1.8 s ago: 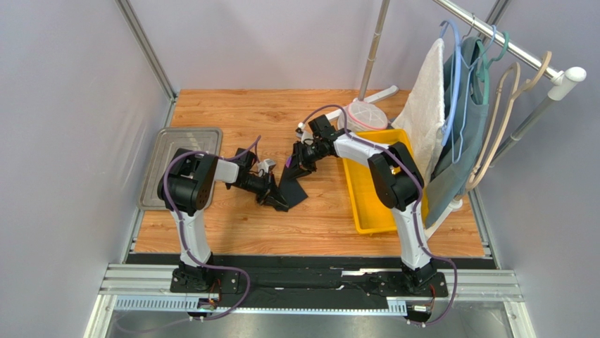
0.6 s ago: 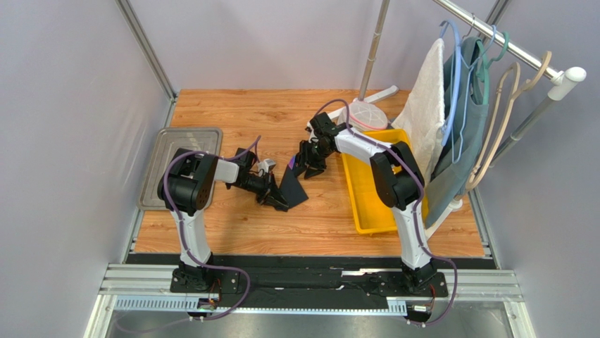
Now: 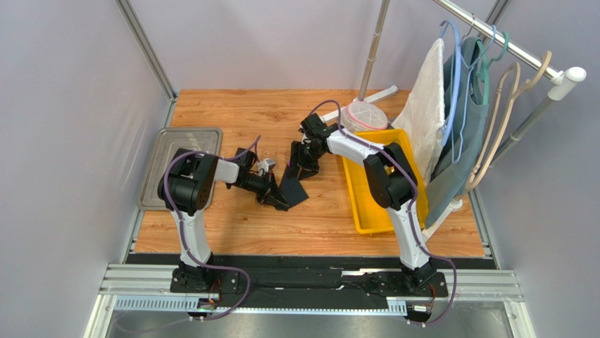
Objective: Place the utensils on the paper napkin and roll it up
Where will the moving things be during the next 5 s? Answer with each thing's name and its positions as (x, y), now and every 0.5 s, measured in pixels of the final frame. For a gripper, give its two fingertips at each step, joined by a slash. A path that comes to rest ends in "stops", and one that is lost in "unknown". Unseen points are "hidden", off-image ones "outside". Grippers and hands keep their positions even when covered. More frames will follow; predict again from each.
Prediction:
black napkin roll with purple utensils: (291, 186) (291, 186) (291, 185) (289, 183) (287, 180) (288, 171) (288, 159) (285, 162) (281, 177) (279, 188) (279, 195)
robot's left gripper: (288, 205)/(288, 205) (288, 204)/(288, 204) (285, 197)/(289, 194) (264, 173)/(273, 169) (256, 170)/(265, 168) (251, 168)/(260, 166) (234, 148)/(245, 150) (240, 159)/(248, 171) (259, 174)/(262, 194) (267, 181)/(266, 202) (271, 182)/(271, 201)
robot's right gripper: (289, 177)/(299, 179) (293, 180)/(295, 180) (292, 178)/(292, 178) (291, 176)/(291, 176) (289, 172)/(289, 172) (288, 167)/(288, 167) (286, 153)/(286, 153) (282, 153)/(282, 153) (277, 169)/(277, 169) (274, 189)/(274, 189) (272, 195)/(272, 195)

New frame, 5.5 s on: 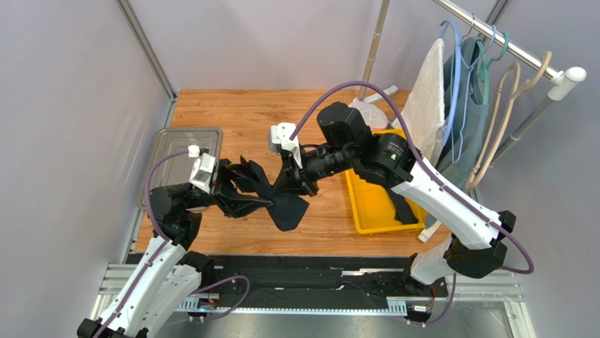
black napkin roll with purple utensils: (277, 197) (276, 195) (272, 186) (269, 178) (267, 176) (266, 176) (265, 177) (268, 174) (276, 163) (274, 159) (272, 158)
robot's left gripper: (273, 186)/(273, 199) (273, 192)/(273, 192) (272, 187)/(272, 187) (270, 169)/(270, 169) (269, 172)/(269, 172) (271, 175)/(271, 175) (272, 173)/(272, 173) (272, 172)/(272, 172) (273, 157)/(273, 157) (273, 153)/(273, 153) (273, 152)/(273, 152)
robot's right gripper: (271, 193)/(271, 193) (271, 192)/(271, 192) (278, 190)/(282, 159) (302, 187)/(306, 167) (302, 180)/(302, 180) (291, 176)/(291, 176) (270, 190)/(270, 190) (271, 187)/(271, 183) (296, 147)/(306, 135) (285, 166)/(293, 153) (276, 172)/(282, 161)

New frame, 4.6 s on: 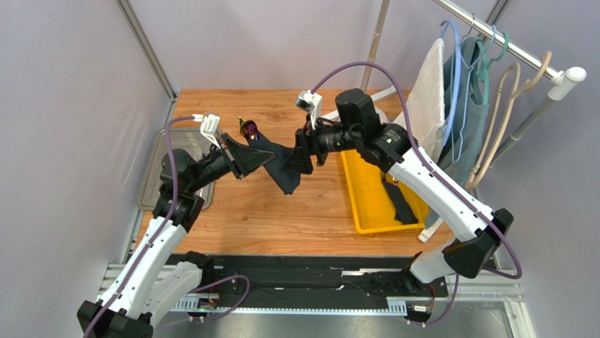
black napkin roll with purple utensils: (273, 158) (271, 158) (270, 159) (268, 158) (269, 153) (268, 149) (267, 147) (267, 146) stops
robot's right gripper: (282, 168)/(290, 156) (275, 172)/(279, 162) (274, 173)/(275, 170) (274, 171)/(274, 171) (275, 167)/(275, 167) (273, 164)/(273, 164) (272, 163)/(272, 163) (270, 162)/(270, 161) (270, 162)/(271, 161) (274, 178)/(276, 170) (276, 182)/(277, 178)

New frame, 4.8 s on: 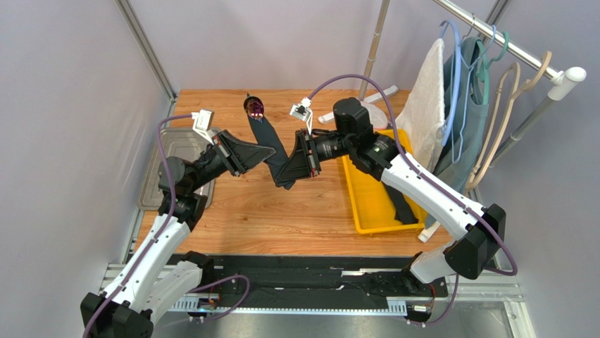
black napkin roll with purple utensils: (268, 142) (268, 143) (269, 144) (273, 143) (306, 149) (353, 171) (365, 187) (365, 193) stops
robot's left gripper: (273, 147)/(273, 147) (273, 148)/(273, 148) (273, 148)/(273, 148) (273, 148)/(273, 148) (273, 155)/(275, 159) (274, 163)/(277, 167) stops
robot's right gripper: (276, 180)/(276, 179) (281, 169)/(284, 161) (273, 164)/(275, 158) (272, 163)/(272, 163) (301, 160)/(301, 160) (359, 185)/(360, 185) (369, 201)/(369, 201) (364, 205)/(364, 206) (364, 206)/(366, 207) (365, 205)/(372, 210) (369, 202)/(377, 205)

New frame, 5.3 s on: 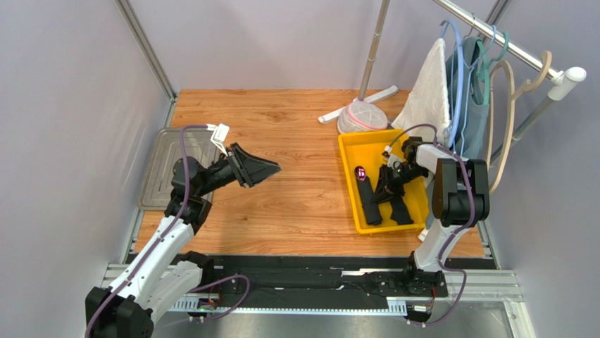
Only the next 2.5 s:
robot's left gripper: (277, 164)/(280, 166) (277, 163)/(280, 166) (277, 163)/(280, 166) (277, 165)/(280, 168) (266, 166)/(276, 171) (232, 160)/(252, 162)
robot's right gripper: (372, 202)/(374, 203) (367, 202)/(368, 203) (366, 197)/(374, 201) (370, 187)/(380, 190) (347, 166)/(367, 163) (348, 162)/(367, 152)

